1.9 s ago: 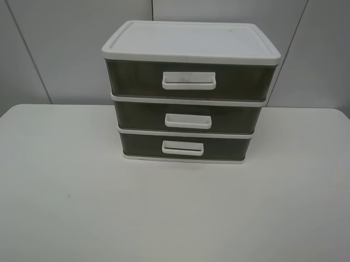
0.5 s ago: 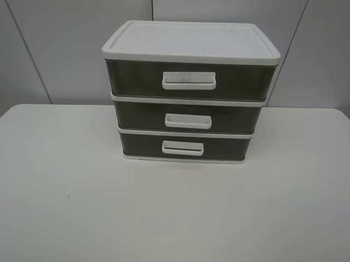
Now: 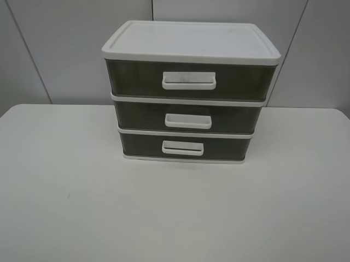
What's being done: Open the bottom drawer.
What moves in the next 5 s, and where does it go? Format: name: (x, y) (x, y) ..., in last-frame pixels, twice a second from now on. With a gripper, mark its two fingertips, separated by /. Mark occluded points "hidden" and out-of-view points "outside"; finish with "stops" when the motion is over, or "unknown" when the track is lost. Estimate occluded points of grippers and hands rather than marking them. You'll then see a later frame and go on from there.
black robot gripper: outside outside outside outside outside outside outside outside (85, 118)/(63, 80) (121, 136)/(114, 97) (155, 156)/(162, 115)

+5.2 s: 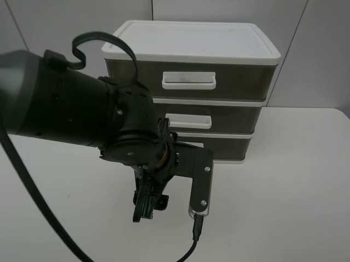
translucent brown drawer with white handle: (185, 146) (185, 146) (185, 146) (185, 146) (185, 146) (185, 147) (185, 149) (185, 151) (185, 154) (185, 156) (187, 161)
black robot gripper: (163, 166)/(170, 128) (168, 166)/(174, 133) (172, 168)/(178, 140) (174, 163)/(179, 144) (176, 159)/(179, 148) (177, 158)/(178, 152) (177, 161)/(178, 156) (178, 166)/(178, 161) (178, 172)/(178, 166) (179, 177)/(179, 172) (182, 187)/(182, 181)

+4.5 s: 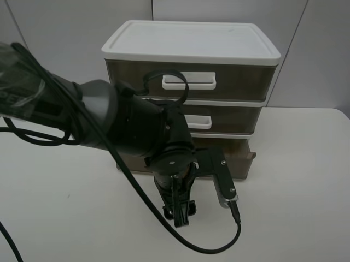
translucent brown drawer with white handle: (185, 156) (187, 161) (188, 166) (190, 171) (190, 174) stops
black robot gripper: (179, 177)/(179, 171) (182, 187)/(182, 181) (185, 196)/(184, 191) (187, 206)/(187, 200) (188, 212)/(188, 205) (188, 213)/(188, 205) (188, 214)/(185, 197) (184, 197)/(174, 161) (161, 170)/(149, 130) (135, 142)/(122, 101) (109, 114)/(95, 71)

